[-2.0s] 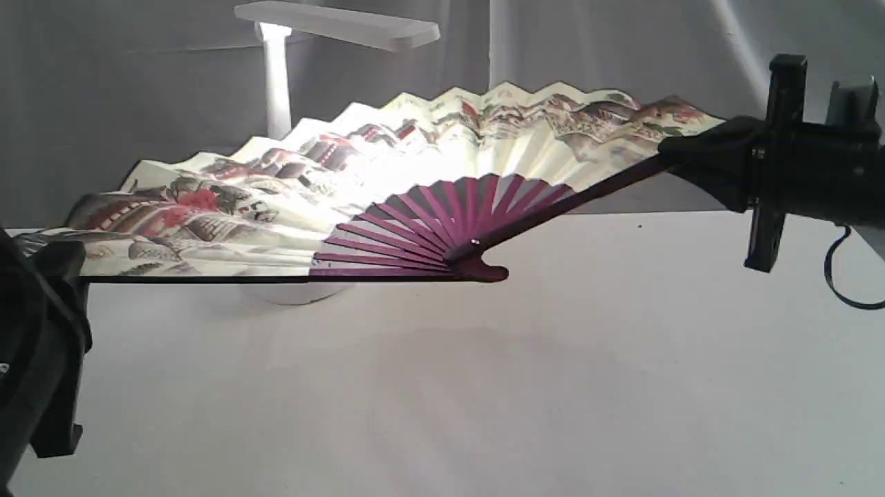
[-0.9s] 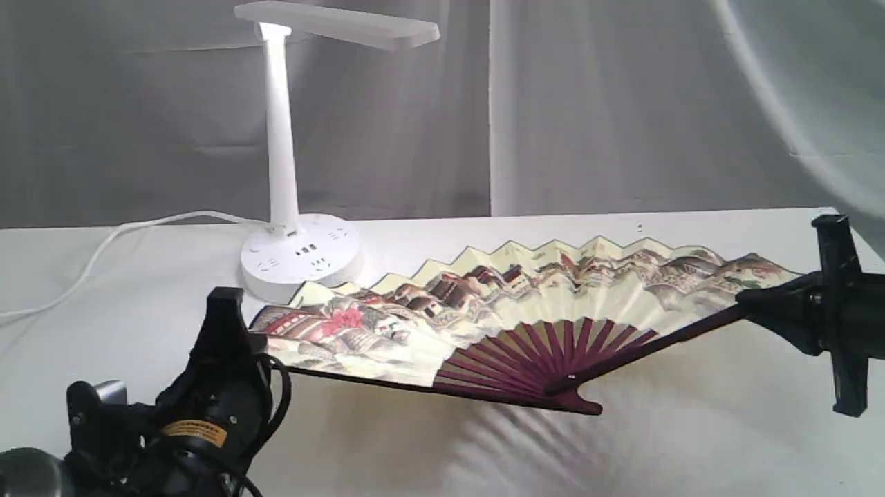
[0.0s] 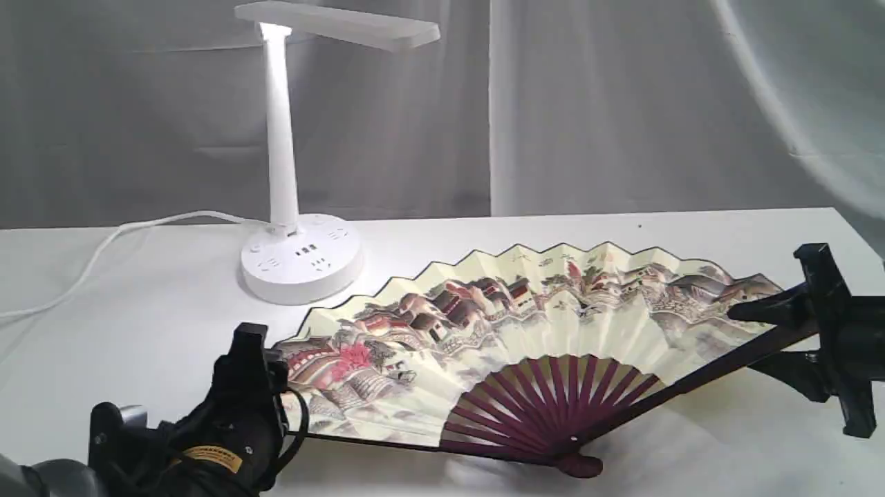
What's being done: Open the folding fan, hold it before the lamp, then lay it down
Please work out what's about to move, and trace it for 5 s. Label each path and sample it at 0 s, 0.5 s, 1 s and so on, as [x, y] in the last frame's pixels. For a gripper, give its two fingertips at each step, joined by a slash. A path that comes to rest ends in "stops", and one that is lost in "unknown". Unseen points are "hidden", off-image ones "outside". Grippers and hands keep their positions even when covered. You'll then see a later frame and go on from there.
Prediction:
robot's left gripper: [271, 424]/[277, 358] [252, 411]/[283, 350] [221, 443]/[263, 380] [175, 401]/[202, 382] [150, 417]/[150, 417] [62, 432]/[63, 432] [49, 434]/[49, 434] [49, 433]/[49, 433] [42, 431]/[42, 431] outside outside
robot's right gripper: [731, 312]/[746, 358] [738, 357]/[769, 410] [771, 343]/[810, 392] [780, 358]/[809, 386] [754, 390]/[776, 398] [808, 438]/[819, 438] [847, 430]/[855, 430] outside [881, 427]/[881, 427] outside outside

